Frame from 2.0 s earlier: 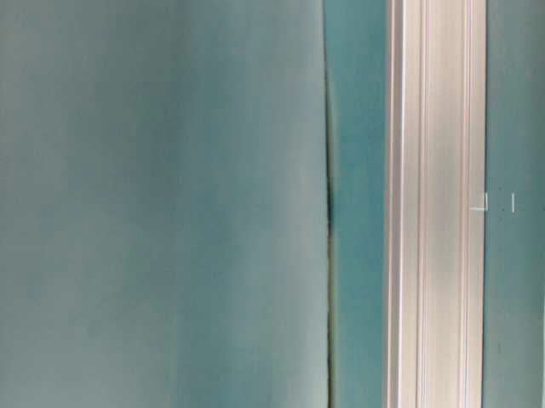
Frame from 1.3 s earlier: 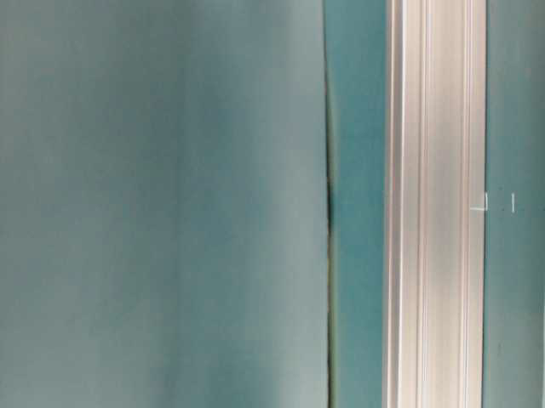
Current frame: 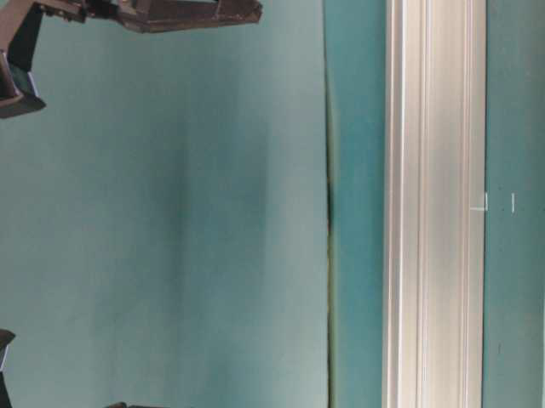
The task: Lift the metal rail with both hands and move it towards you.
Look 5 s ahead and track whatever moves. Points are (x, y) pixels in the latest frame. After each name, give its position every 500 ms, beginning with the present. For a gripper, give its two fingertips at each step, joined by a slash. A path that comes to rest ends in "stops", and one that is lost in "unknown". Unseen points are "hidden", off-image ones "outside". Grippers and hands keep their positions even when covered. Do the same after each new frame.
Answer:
silver metal rail: (435, 206) (435, 206) (435, 206) (435, 206) (435, 206) (435, 206) (435, 206) (435, 206) (435, 206) (434, 206) (323, 205)
left gripper: outside outside (262, 402)/(277, 406) (306, 401)/(326, 406) (349, 392)/(373, 406) (381, 389)/(410, 406) (421, 391)/(456, 406) (440, 392)/(478, 406) (449, 393)/(486, 406) (451, 394)/(484, 406) outside
right gripper: (259, 14)/(261, 7) (262, 15)/(264, 6) (282, 27)/(304, 1) (319, 23)/(348, 0) (374, 20)/(406, 0) (407, 19)/(441, 0) (432, 18)/(470, 0) (441, 17)/(478, 0) (446, 15)/(479, 0) (448, 11)/(474, 0) outside

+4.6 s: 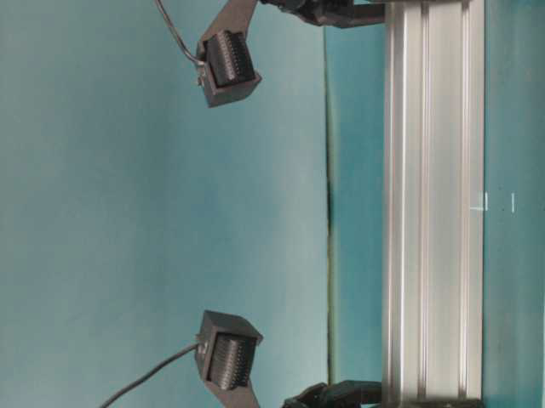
silver metal rail: (434, 206) (292, 205) (148, 204) (24, 177) (2, 68) hidden hidden hidden (301, 199) (380, 203) (439, 205)

